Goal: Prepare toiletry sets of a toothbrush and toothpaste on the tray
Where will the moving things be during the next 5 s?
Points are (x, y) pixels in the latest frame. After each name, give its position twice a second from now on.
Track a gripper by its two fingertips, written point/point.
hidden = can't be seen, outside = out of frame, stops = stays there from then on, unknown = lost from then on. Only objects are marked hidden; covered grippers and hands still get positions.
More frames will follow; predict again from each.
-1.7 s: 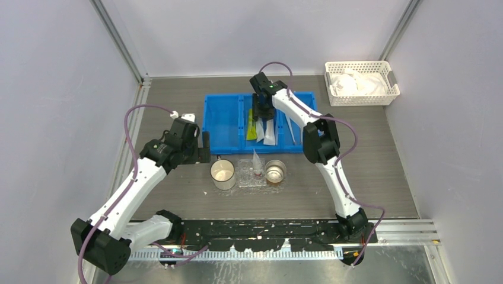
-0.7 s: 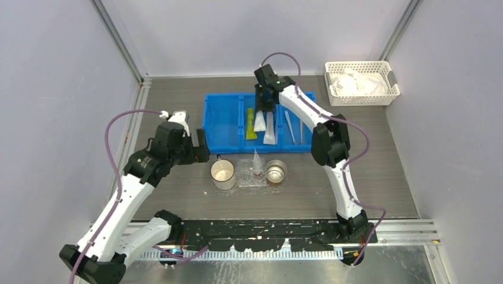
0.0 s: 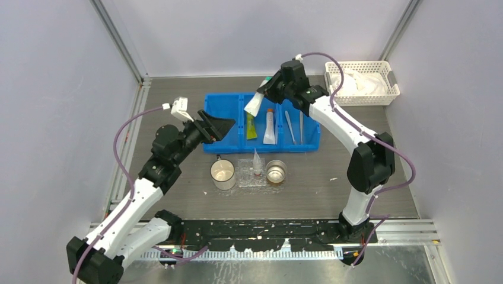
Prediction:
white toothpaste tube with green cap: (258, 97) (250, 94) (247, 95) (246, 95) (244, 96) (243, 97) (243, 98) (243, 98) (242, 98) (238, 98) (234, 100)
robot's left gripper: (222, 122)/(233, 120) (227, 115)/(237, 116) (227, 116)/(239, 117) (228, 118)/(238, 118) (227, 117)/(238, 117) (231, 113)/(237, 113) (234, 111)/(236, 111) (235, 111)/(236, 111) (234, 108)/(235, 108) (231, 106)/(232, 106) (231, 88)/(232, 88)
robot's right gripper: (259, 90)/(261, 93) (249, 80)/(250, 83) (247, 92)/(248, 96) (246, 87)/(247, 91) (245, 90)/(246, 93) (243, 91)/(244, 95) (242, 93)/(243, 96) (243, 93)/(244, 97) (241, 91)/(243, 98) (237, 91)/(242, 107) (261, 94)/(275, 108)

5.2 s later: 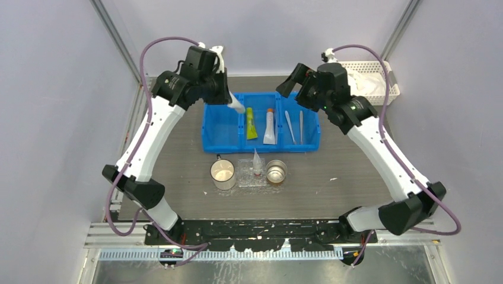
white toothpaste tube with green cap: (233, 101) (236, 141) (243, 153) (243, 154) (245, 156) (246, 158) (245, 161) stops
robot's left gripper: (231, 100)/(232, 100) (234, 135)/(235, 136) (242, 147)/(243, 147) (242, 147)/(243, 148) (244, 148)/(245, 148) (246, 149)/(246, 149) (245, 154)/(246, 154) (247, 155)/(248, 155) (245, 156)/(250, 157) (240, 144)/(249, 146) (223, 136)/(234, 139)
robot's right gripper: (278, 89)/(299, 99) (287, 112)/(309, 119) (288, 116)/(311, 122) (289, 120)/(312, 126) (289, 122)/(311, 128) (289, 125)/(311, 131) (289, 125)/(311, 131) (288, 126)/(310, 132) (288, 127)/(310, 133) (284, 119)/(301, 124) (257, 115)/(271, 117)

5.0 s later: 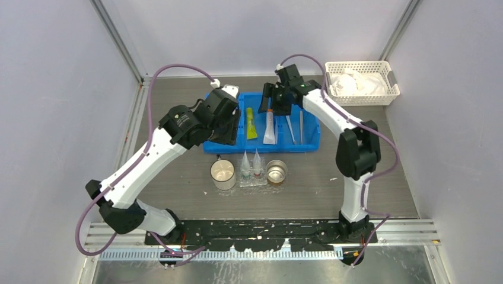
lime green toothpaste tube: (251, 124) (251, 124) (251, 124) (250, 124) (250, 123) (255, 125) (258, 114) (260, 100) (260, 97) stops
robot's left gripper: (224, 135)/(235, 137) (221, 138)/(233, 141) (222, 141)/(233, 144) (224, 142)/(234, 144) (225, 143)/(235, 145) (225, 143)/(236, 145) (225, 135)/(240, 137) (238, 128)/(251, 127) (235, 115)/(247, 113) (235, 114)/(255, 111) (242, 112)/(256, 110)
robot's right gripper: (258, 112)/(273, 115) (249, 125)/(262, 125) (247, 123)/(258, 125) (246, 119)/(255, 120) (246, 118)/(252, 119) (251, 119)/(256, 120) (261, 97)/(266, 99) (263, 91)/(266, 95) (267, 85)/(268, 90) (265, 84)/(266, 89) (262, 84)/(263, 89)

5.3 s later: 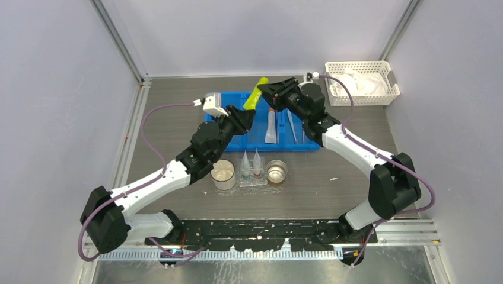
lime green toothpaste tube: (255, 94) (255, 97) (255, 100) (252, 98) (244, 110) (238, 141) (237, 158) (241, 168) (245, 170) stops
robot's left gripper: (247, 110)/(253, 109) (247, 109)/(249, 108) (247, 108)/(248, 108) (245, 103)/(246, 103) (238, 98)/(239, 98) (233, 139)/(234, 139) (233, 147)/(234, 148) (240, 161)/(241, 161) (245, 159)/(246, 159) stops
robot's right gripper: (259, 86)/(260, 91) (257, 92)/(258, 97) (257, 90)/(258, 95) (255, 89)/(258, 99) (274, 86)/(287, 97) (288, 106)/(307, 113) (289, 112)/(307, 119) (289, 115)/(307, 121) (290, 119)/(308, 125) stops

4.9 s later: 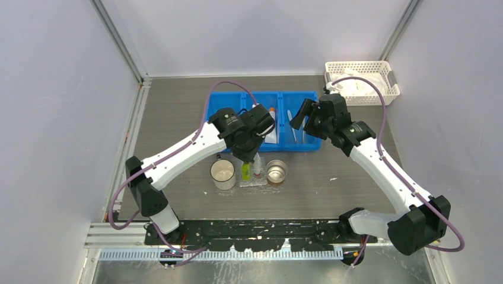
white toothpaste tube with orange cap: (271, 126) (271, 126) (271, 126) (271, 126) (271, 126) (271, 126) (274, 126) (274, 125) (271, 124) (271, 119) (272, 98)
robot's left gripper: (247, 161)/(248, 162) (247, 163)/(248, 164) (247, 166)/(248, 166) (248, 165)/(250, 167) (244, 153)/(256, 158) (223, 143)/(241, 149) (217, 148)/(236, 155) (214, 148)/(233, 154) (214, 147)/(233, 154) (215, 147)/(234, 153) (227, 124)/(252, 130)
robot's right gripper: (292, 122)/(309, 129) (291, 125)/(308, 131) (291, 126)/(308, 132) (290, 126)/(307, 133) (286, 124)/(302, 130) (256, 116)/(272, 117) (260, 121)/(276, 119) (266, 123)/(279, 121) (265, 118)/(275, 118) (270, 117)/(274, 117) (273, 81)/(278, 84)

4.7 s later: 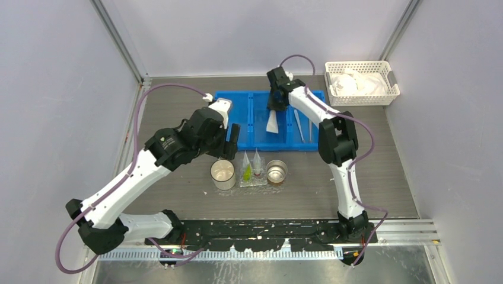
white toothpaste tube with orange cap: (273, 117) (271, 91) (259, 100) (255, 94) (252, 97) (252, 97) (249, 96) (251, 106) (262, 140) (263, 160) (262, 165)
robot's left gripper: (216, 142)/(237, 148) (232, 121)/(257, 127) (234, 111)/(259, 117) (237, 111)/(253, 115) (241, 111)/(249, 113) (245, 111)/(246, 111) (245, 91)/(246, 91) (249, 96)/(250, 97) (262, 126)/(263, 126) (263, 154)/(264, 155) (263, 155)/(263, 156)
robot's right gripper: (271, 109)/(276, 110) (270, 80)/(273, 84) (259, 90)/(260, 95) (254, 84)/(255, 88) (251, 88)/(252, 92) (251, 88)/(252, 93) (245, 85)/(254, 103) (275, 93)/(291, 107) (293, 101)/(315, 111) (301, 111)/(323, 120) (301, 117)/(322, 126)

